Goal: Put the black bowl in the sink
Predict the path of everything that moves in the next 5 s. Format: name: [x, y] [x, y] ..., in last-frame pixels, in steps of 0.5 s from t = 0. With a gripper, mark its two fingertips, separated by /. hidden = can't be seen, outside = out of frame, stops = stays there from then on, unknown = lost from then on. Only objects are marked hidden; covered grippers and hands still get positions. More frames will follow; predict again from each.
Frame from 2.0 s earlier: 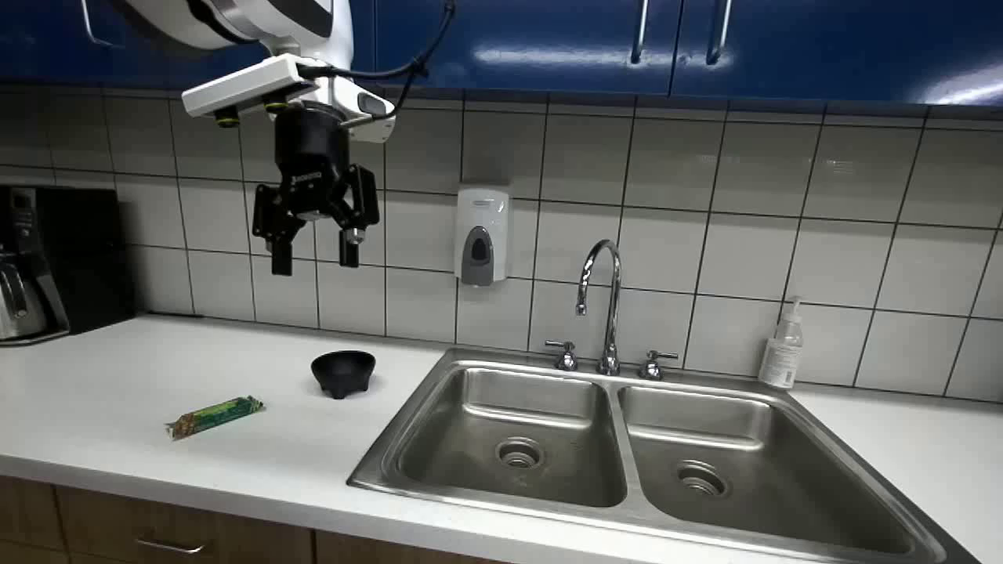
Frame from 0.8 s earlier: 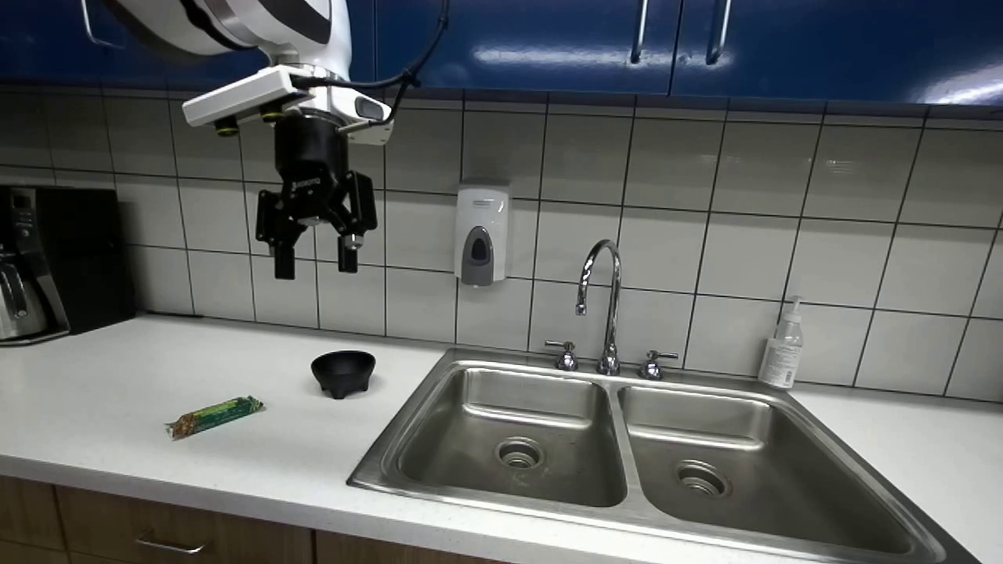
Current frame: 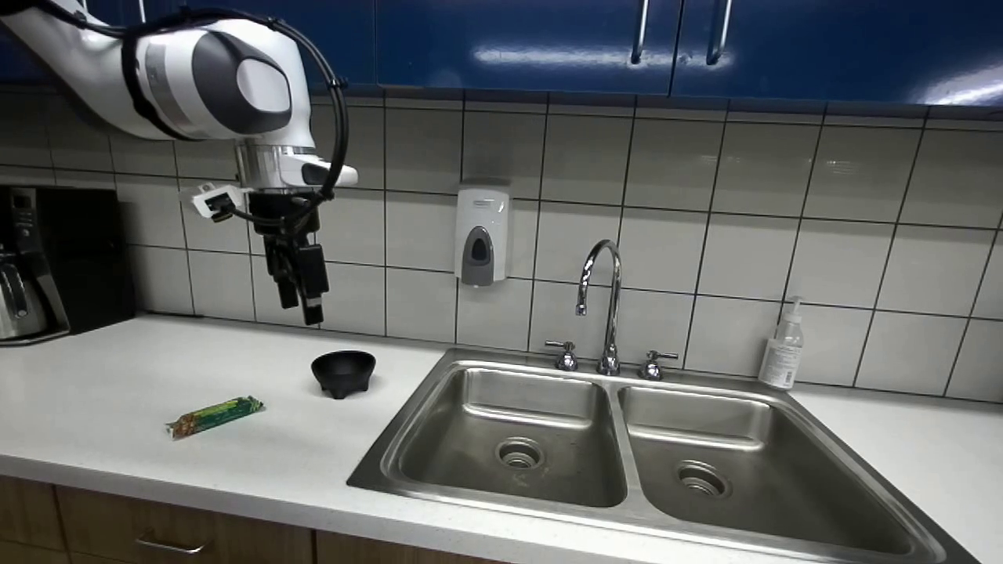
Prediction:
gripper: [316, 322]/[290, 308] [330, 341]/[305, 325] [336, 334]/[311, 320] [336, 344]/[312, 331] [339, 357]/[317, 343] [353, 362]/[332, 348] [357, 376]/[338, 362] [353, 385]/[338, 372] [347, 387]/[342, 383] [347, 380]/[345, 378] [356, 374]/[354, 373]

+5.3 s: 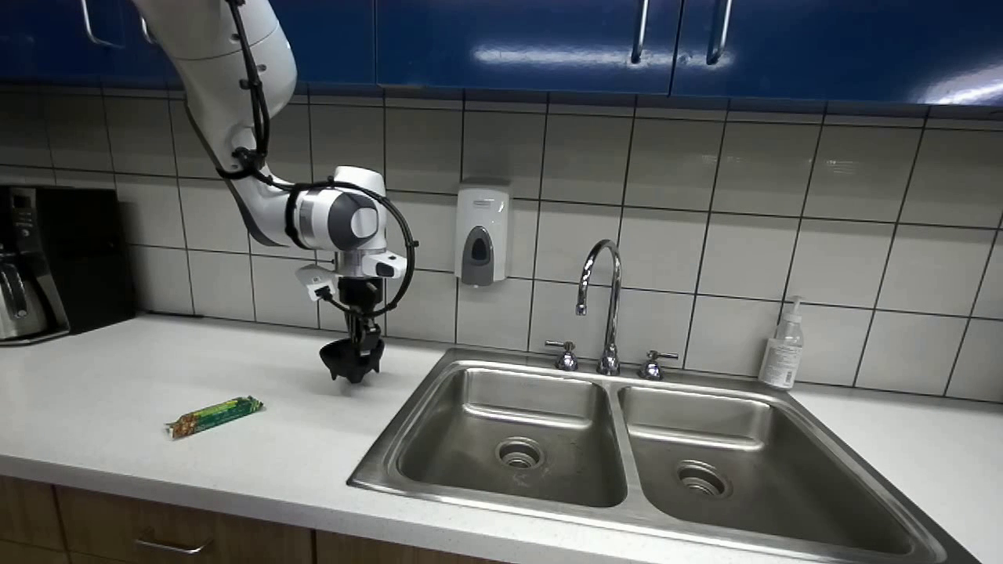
black bowl: [351, 359] [377, 354] [416, 354] [454, 359] [473, 372] [482, 387] [485, 399] [487, 404] [486, 413] [485, 421] [485, 428]
gripper: [362, 366]/[361, 364] [383, 363]/[382, 361] [427, 362]/[425, 360] [469, 372]/[467, 370] [491, 384]/[490, 382] [495, 400]/[494, 398] [499, 413]/[497, 411] [501, 417]/[499, 415] [500, 427]/[498, 425] [500, 435]/[498, 433] [500, 444]/[498, 442]

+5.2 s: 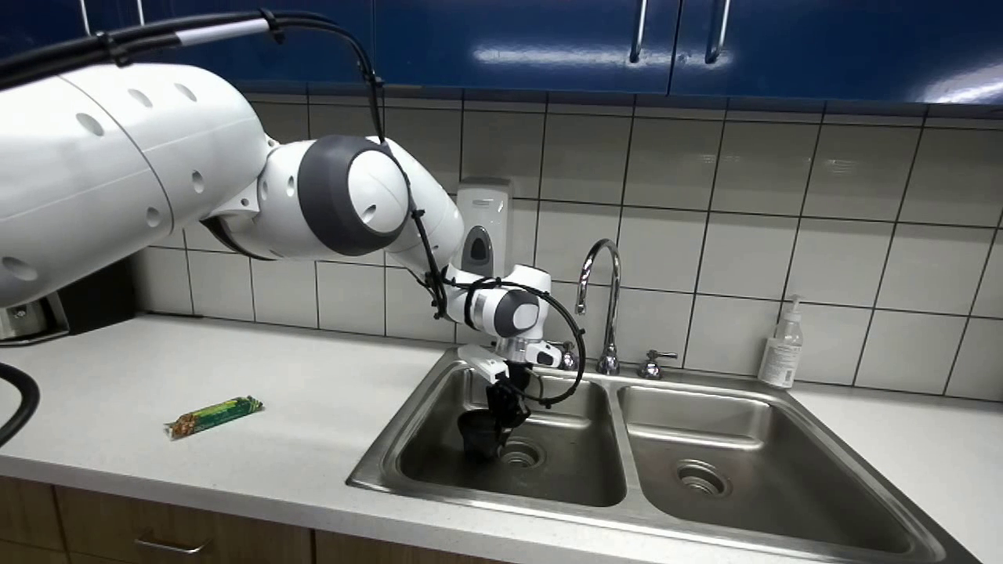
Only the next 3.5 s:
gripper: [500, 444]/[498, 442] [507, 452]/[492, 440] [516, 445]/[491, 426] [521, 431]/[495, 413] [521, 396]/[493, 379] [505, 370]/[473, 355] [486, 356]/[449, 342] [465, 341]/[421, 327]

